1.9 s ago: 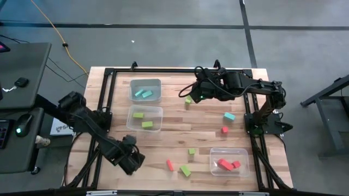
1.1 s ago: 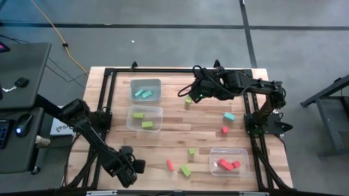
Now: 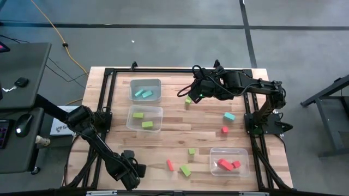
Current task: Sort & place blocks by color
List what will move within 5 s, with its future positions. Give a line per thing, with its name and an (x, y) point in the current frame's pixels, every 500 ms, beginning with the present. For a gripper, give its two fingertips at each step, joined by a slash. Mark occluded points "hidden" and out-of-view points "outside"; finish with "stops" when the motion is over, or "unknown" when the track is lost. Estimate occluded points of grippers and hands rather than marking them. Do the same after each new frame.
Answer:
teal rectangular block: hidden hidden (138, 151) (141, 129) (146, 115) (154, 111) (155, 108) (155, 105) (154, 102) (154, 101) (153, 99)
robot's left gripper: (129, 167)/(133, 168) (132, 165)/(133, 166) (135, 157)/(136, 158) (137, 134)/(138, 135) (142, 118)/(143, 119) (153, 113)/(154, 114) (154, 108)/(154, 110) (158, 105)/(158, 107) (158, 100)/(158, 102) (158, 100)/(158, 102) (157, 97)/(158, 100)
robot's right gripper: (196, 83)/(203, 77) (195, 86)/(201, 80) (180, 96)/(185, 89) (172, 93)/(177, 87) (170, 90)/(175, 85) (166, 95)/(172, 90) (158, 106)/(165, 102) (158, 102)/(165, 99) (158, 101)/(165, 98) (160, 98)/(162, 98) (159, 97)/(161, 96)

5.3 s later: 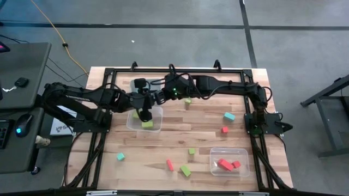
teal rectangular block: (153, 97) (152, 81) (152, 65) hidden hidden hidden hidden hidden (155, 95) stops
robot's left gripper: (157, 92)/(158, 97) (152, 79)/(155, 86) (145, 67)/(148, 73) (138, 62)/(142, 67) (132, 63)/(136, 68) (130, 64)/(135, 69) (131, 65)/(135, 69) (131, 65)/(135, 69) (132, 67)/(136, 72) stops
robot's right gripper: (160, 93)/(161, 93) (164, 76)/(165, 76) (157, 61)/(158, 60) (150, 74)/(151, 73) (151, 89)/(152, 89) (154, 92)/(155, 92) (154, 96)/(155, 95) (153, 96)/(155, 93) (152, 92)/(155, 89) (163, 104)/(166, 100) (177, 113)/(181, 108)

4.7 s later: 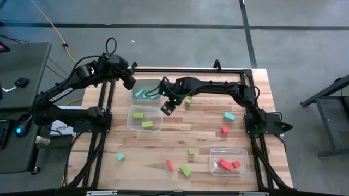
robot's left gripper: (129, 67)/(134, 72) (129, 69)/(133, 73) (131, 79)/(134, 84) (133, 82)/(136, 87) stops
robot's right gripper: (169, 107)/(172, 102) (178, 119)/(182, 115) (184, 131)/(188, 126) (186, 146)/(187, 139) (189, 153)/(189, 147) (193, 155)/(192, 149) (191, 154)/(191, 147) stops

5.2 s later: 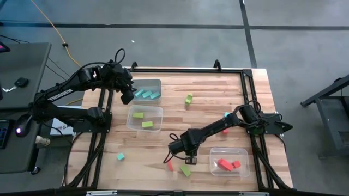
robot's right gripper: (191, 151)/(192, 147) (177, 140)/(178, 137) (155, 121)/(157, 118) (147, 108)/(149, 106) (150, 116)/(152, 113) (152, 115)/(154, 112) (151, 116)/(155, 111) (154, 113)/(157, 108) (175, 111)/(177, 105) (180, 111)/(183, 105) (197, 111)/(200, 105)

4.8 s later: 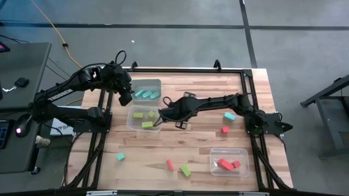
robot's left gripper: (132, 86)/(134, 92) (132, 86)/(134, 91) (132, 86)/(134, 91) (132, 86)/(134, 91) (132, 86)/(134, 91) (132, 86)/(134, 91) (132, 86)/(134, 91) (132, 86)/(134, 91) (132, 86)/(134, 91) (134, 84)/(137, 89) (147, 76)/(149, 81)
robot's right gripper: (184, 112)/(186, 106) (210, 108)/(214, 103) (225, 111)/(229, 107) (230, 115)/(235, 111) (231, 119)/(235, 113) (230, 120)/(234, 115) (230, 121)/(233, 115) (231, 120)/(234, 116) (231, 120)/(233, 117) (213, 111)/(214, 109) (187, 93)/(189, 90)

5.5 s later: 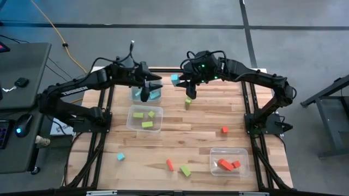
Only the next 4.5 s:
teal rectangular block: (176, 80) (176, 82) (176, 84) (174, 85) (172, 83) (170, 82) (168, 82) (165, 82) (156, 81) (149, 81)
robot's left gripper: (161, 80)/(162, 86) (167, 82)/(168, 89) (170, 79)/(172, 88) (171, 79)/(172, 88) (171, 77)/(173, 86) (172, 79)/(173, 83) (172, 82)/(172, 82) (166, 82)/(166, 83) (151, 80)/(151, 81) (149, 82)/(150, 83)
robot's right gripper: (177, 85)/(177, 81) (178, 87)/(179, 84) (179, 89)/(179, 86) (175, 91)/(176, 87) (173, 89)/(174, 86) (172, 89)/(173, 85) (173, 87)/(174, 81) (174, 86)/(176, 79) (174, 85)/(178, 79) (187, 95)/(192, 92)

